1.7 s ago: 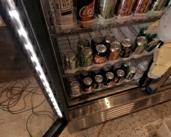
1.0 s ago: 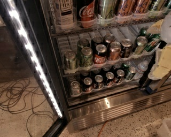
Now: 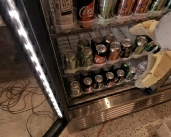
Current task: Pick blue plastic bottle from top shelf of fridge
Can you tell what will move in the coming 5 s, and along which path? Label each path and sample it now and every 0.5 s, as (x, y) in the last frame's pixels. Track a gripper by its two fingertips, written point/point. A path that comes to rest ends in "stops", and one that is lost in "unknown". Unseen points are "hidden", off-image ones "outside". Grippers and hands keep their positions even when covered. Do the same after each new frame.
robot gripper with yellow fingers: (136, 85)/(129, 30) (122, 80)/(118, 28) (112, 75)/(111, 23) (104, 69)/(105, 18) (96, 63)/(99, 12) (88, 65)/(92, 13) (78, 64)/(85, 10) (69, 60)/(79, 9) (59, 50)/(71, 14) (58, 49)/(76, 10) (59, 46)/(79, 10)

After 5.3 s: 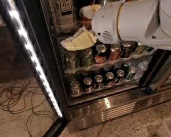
red and black Coca-Cola can: (86, 12) (86, 11) (86, 10) (86, 7) (85, 5) hidden hidden hidden hidden hidden hidden
robot gripper with yellow fingers: (61, 43)/(80, 11) (61, 40)/(80, 8) (60, 33)/(79, 1) (58, 27)/(78, 0) (57, 24)/(77, 0) (55, 23)/(76, 0) (53, 22)/(74, 0) (50, 18)/(72, 0) (49, 15)/(71, 0) (51, 14)/(70, 0) (51, 13)/(70, 0)

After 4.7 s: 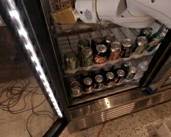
blue-labelled plastic tea bottle: (64, 11) (64, 10) (64, 8) (65, 7) (66, 5) (67, 4) (69, 3) (75, 1) (79, 1) (82, 1) (82, 3)
red and black Coca-Cola can: hidden hidden hidden (85, 6) (85, 7) (85, 8) (85, 9) (86, 11) stops
robot gripper with yellow fingers: (51, 14)/(70, 0) (52, 12)/(70, 0) (52, 11)/(69, 0) (53, 9)/(69, 0) (54, 7)/(71, 0) (55, 6)/(72, 0) (56, 4)/(73, 0) (61, 2)/(79, 0) (64, 0)/(82, 0) (67, 0)/(85, 0) (67, 0)/(85, 0)

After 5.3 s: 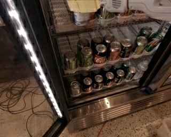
blue-labelled plastic tea bottle: (82, 3) (81, 5) (80, 7) (80, 9) (79, 12) (79, 13) (79, 14) (82, 16) (89, 20) (89, 21) (88, 23)
robot gripper with yellow fingers: (67, 0)/(85, 0) (65, 1)/(84, 0) (64, 3)/(84, 0) (64, 5)/(83, 0) (64, 10)/(83, 0) (63, 12)/(82, 0) (63, 14)/(82, 0) (66, 17)/(85, 2) (74, 25)/(91, 7) (73, 27)/(91, 9) (73, 29)/(90, 12)

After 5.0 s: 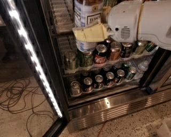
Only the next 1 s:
blue-labelled plastic tea bottle: (88, 23) (87, 25) (86, 28)
robot gripper with yellow fingers: (73, 29)/(90, 12) (72, 32)/(90, 15) (71, 35)/(89, 18)

